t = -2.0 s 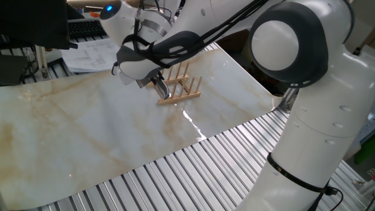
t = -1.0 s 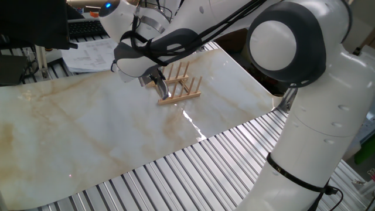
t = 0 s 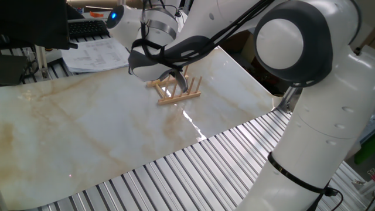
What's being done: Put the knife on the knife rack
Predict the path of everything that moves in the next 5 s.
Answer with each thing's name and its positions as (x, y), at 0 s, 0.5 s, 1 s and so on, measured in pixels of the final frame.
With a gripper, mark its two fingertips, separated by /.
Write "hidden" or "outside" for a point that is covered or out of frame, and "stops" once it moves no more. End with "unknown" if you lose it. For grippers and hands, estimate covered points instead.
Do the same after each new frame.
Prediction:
steel cleaver knife: (170, 72) (173, 70) (176, 68) (179, 67) (183, 67) (185, 67) (189, 66) (192, 66) stops
robot gripper: (167, 72)/(169, 71) (170, 71)/(172, 69) (173, 69)/(176, 68) (176, 68)/(179, 67) (180, 68)/(182, 67) (182, 68)/(185, 67) (187, 67)/(189, 66) (190, 68)/(192, 67) stops

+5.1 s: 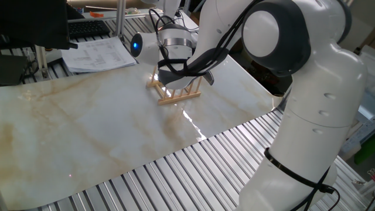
steel cleaver knife: (195, 68) (195, 69) (196, 70) (195, 71) (195, 72) (195, 73) (193, 74) (192, 76) (191, 77) (188, 79) (187, 79)
robot gripper: (192, 70)/(195, 69) (193, 71)/(195, 70) (193, 72)/(196, 71) (193, 73)/(195, 72) (193, 74)/(195, 73) (193, 75)/(195, 74) (191, 77)/(193, 75) (190, 78)/(192, 77) (188, 80)/(191, 78) (186, 81)/(188, 80) (185, 82)/(187, 81)

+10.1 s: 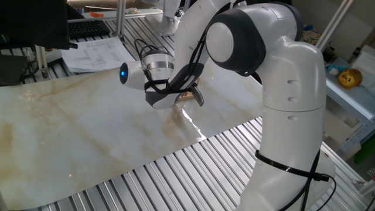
robot gripper: (182, 87)/(185, 86) (182, 87)/(185, 86) (181, 89)/(186, 85) (178, 93)/(190, 81) (176, 95)/(193, 79) (177, 95)/(194, 79) (177, 97)/(194, 80) (172, 97)/(189, 80) (165, 95)/(182, 78) (161, 92)/(180, 76) (160, 88)/(179, 73)

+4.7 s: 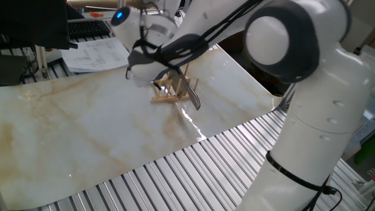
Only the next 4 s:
robot gripper: (161, 90)/(179, 74) (159, 87)/(179, 72) (158, 83)/(179, 71) (157, 79)/(180, 69) (156, 75)/(180, 68) (156, 72)/(180, 67) (159, 72)/(179, 68) (166, 70)/(172, 69) (168, 70)/(171, 69)

